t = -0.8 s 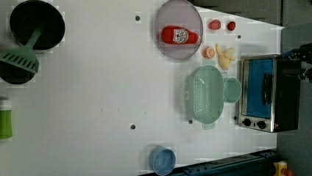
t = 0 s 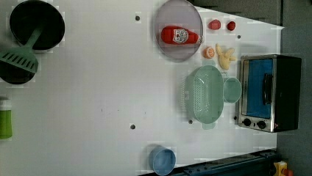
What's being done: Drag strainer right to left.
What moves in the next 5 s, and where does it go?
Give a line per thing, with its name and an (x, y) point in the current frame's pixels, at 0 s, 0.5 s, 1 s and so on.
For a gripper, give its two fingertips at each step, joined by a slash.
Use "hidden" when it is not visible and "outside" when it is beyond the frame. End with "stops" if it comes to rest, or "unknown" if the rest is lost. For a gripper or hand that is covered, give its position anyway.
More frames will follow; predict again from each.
green oval strainer: (205, 94) (205, 94) (205, 94) (205, 94) (204, 96) (200, 96) (190, 96) (176, 96) (158, 97) (143, 96) (134, 94)
black two-finger gripper: outside (218, 100)/(231, 120) (212, 88)/(220, 108) (202, 76)/(204, 96) (192, 87)/(194, 106) (187, 87)/(190, 107) (176, 86)/(179, 109) (158, 87)/(161, 110) (138, 87)/(142, 111) (123, 84)/(127, 109) (113, 81)/(117, 108)

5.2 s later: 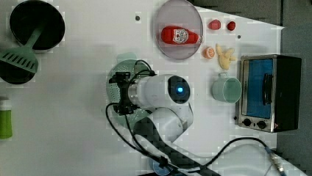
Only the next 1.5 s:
green oval strainer: (130, 93) (109, 103) (117, 101) (122, 101)
black two-finger gripper: (109, 81)/(114, 108) (93, 88)/(98, 114) (125, 73)/(134, 100) (143, 65)/(155, 92)

